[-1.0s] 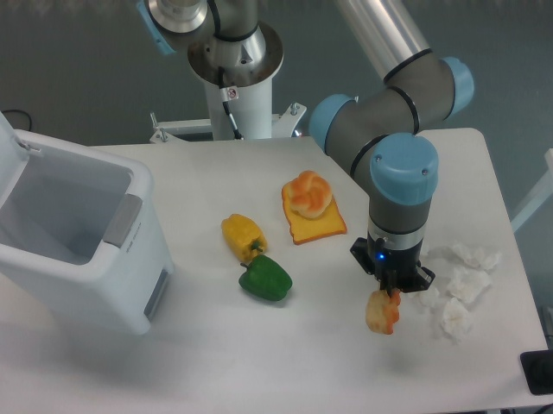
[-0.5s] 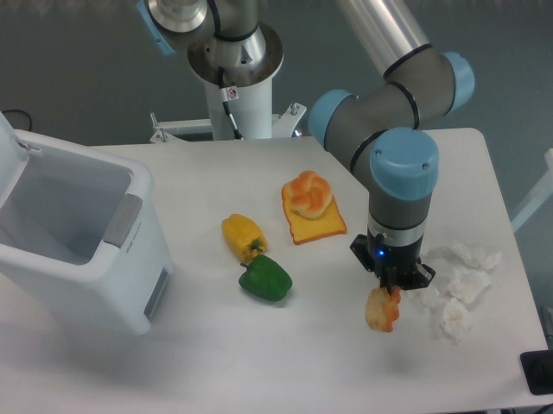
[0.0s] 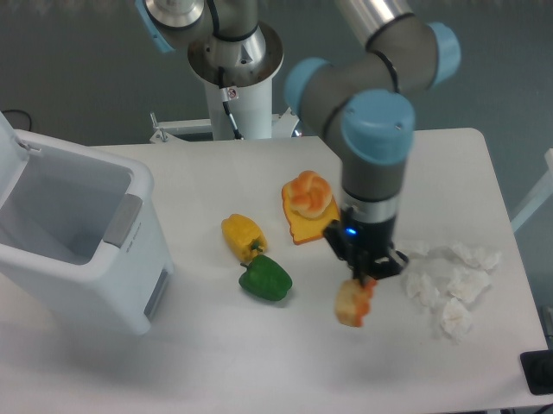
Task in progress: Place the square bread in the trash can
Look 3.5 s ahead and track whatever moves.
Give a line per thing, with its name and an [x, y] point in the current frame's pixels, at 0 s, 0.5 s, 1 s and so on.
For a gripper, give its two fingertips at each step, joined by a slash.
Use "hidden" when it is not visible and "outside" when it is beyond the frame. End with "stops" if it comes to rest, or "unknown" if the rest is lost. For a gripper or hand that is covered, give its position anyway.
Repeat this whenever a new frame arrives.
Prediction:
orange-crusted square bread piece: [354, 302] [274, 274] [190, 241] [106, 207] hidden hidden hidden hidden
gripper: [370, 286]/[362, 282] [287, 257]/[279, 252] [192, 201]/[183, 198] [113, 182]/[98, 174] [92, 181]/[44, 152] [88, 187]/[41, 157] [197, 203]/[146, 178] [318, 235]/[266, 210]

